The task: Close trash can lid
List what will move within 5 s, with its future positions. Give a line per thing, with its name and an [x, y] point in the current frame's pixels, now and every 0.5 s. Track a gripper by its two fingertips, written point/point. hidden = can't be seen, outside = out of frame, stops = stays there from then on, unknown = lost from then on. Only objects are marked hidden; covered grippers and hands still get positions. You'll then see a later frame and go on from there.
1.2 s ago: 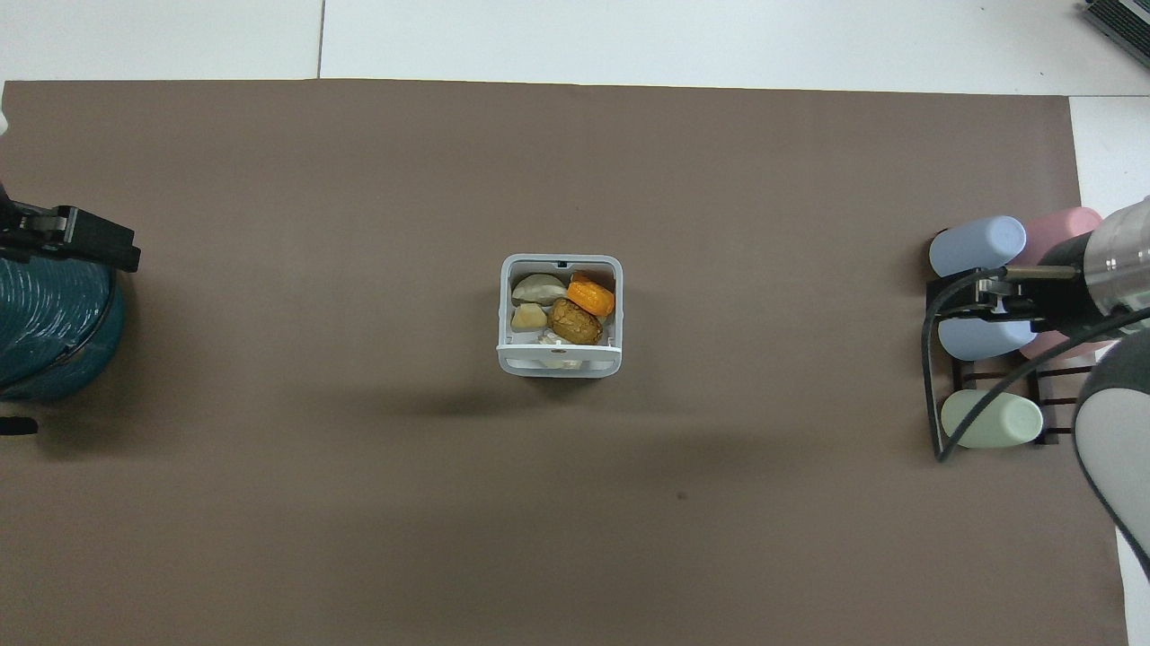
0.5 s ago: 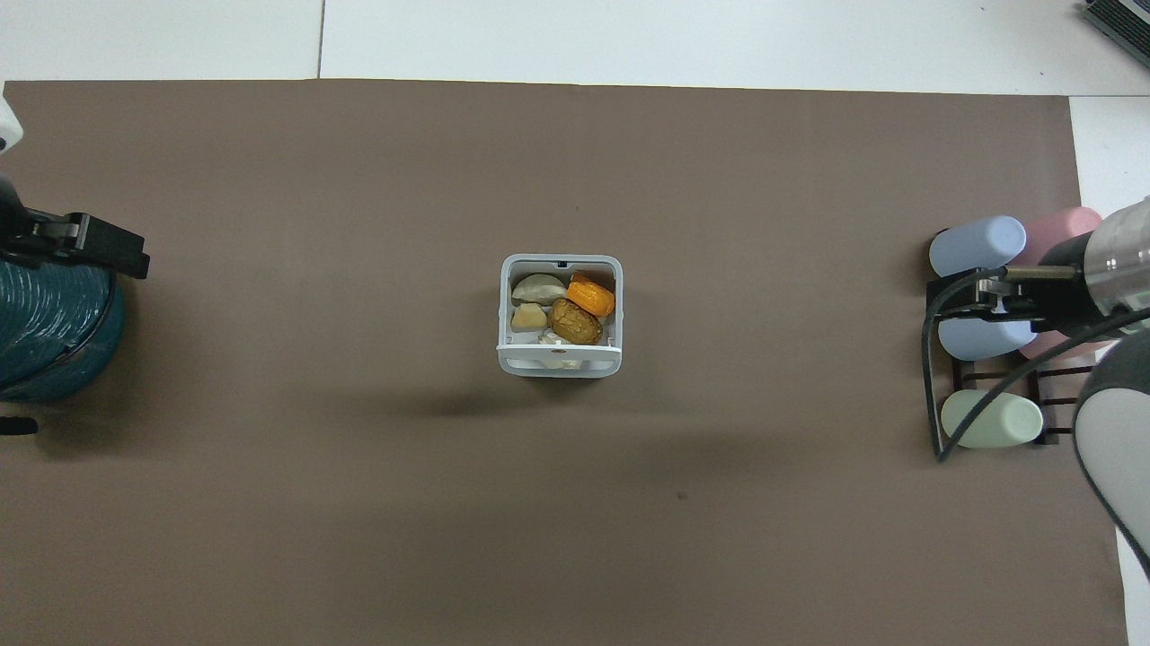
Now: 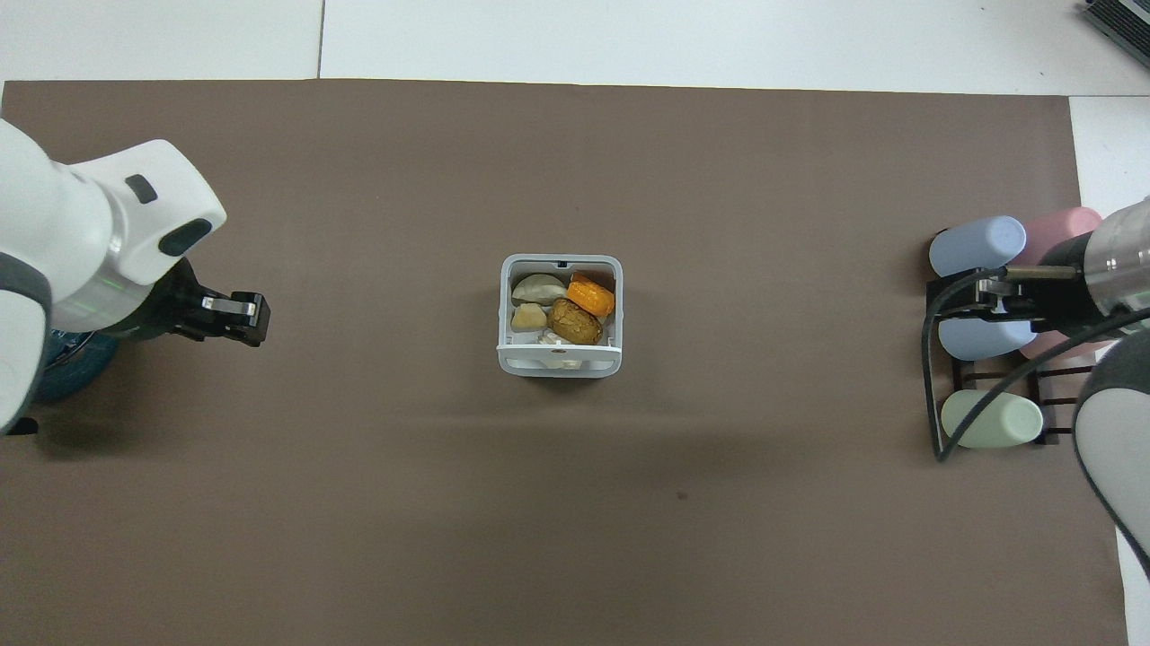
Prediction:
white trash can lid: [559, 359] [559, 359] [559, 359] [559, 359] [561, 330] [561, 318] stops
robot's left gripper: [260, 335]/[209, 331] [385, 354]/[378, 354] [484, 373]/[482, 374] [543, 366]/[540, 367] [573, 315]/[570, 316] [566, 282]/[563, 283] [565, 269]/[563, 269] [564, 267]/[561, 268] [551, 258]/[545, 260] [430, 225]/[421, 228] [194, 247]/[180, 248]

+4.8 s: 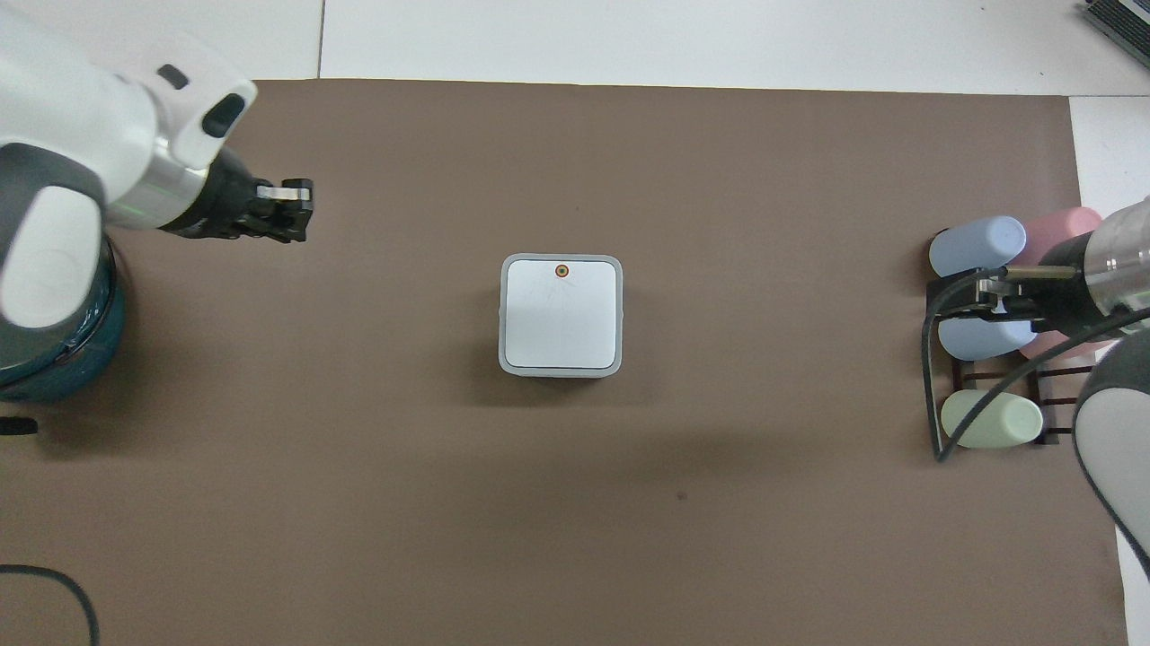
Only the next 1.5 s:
robot's left gripper: [303, 227]/[290, 229] [108, 272]/[91, 271] [102, 280]/[50, 276] [115, 262]/[32, 253]

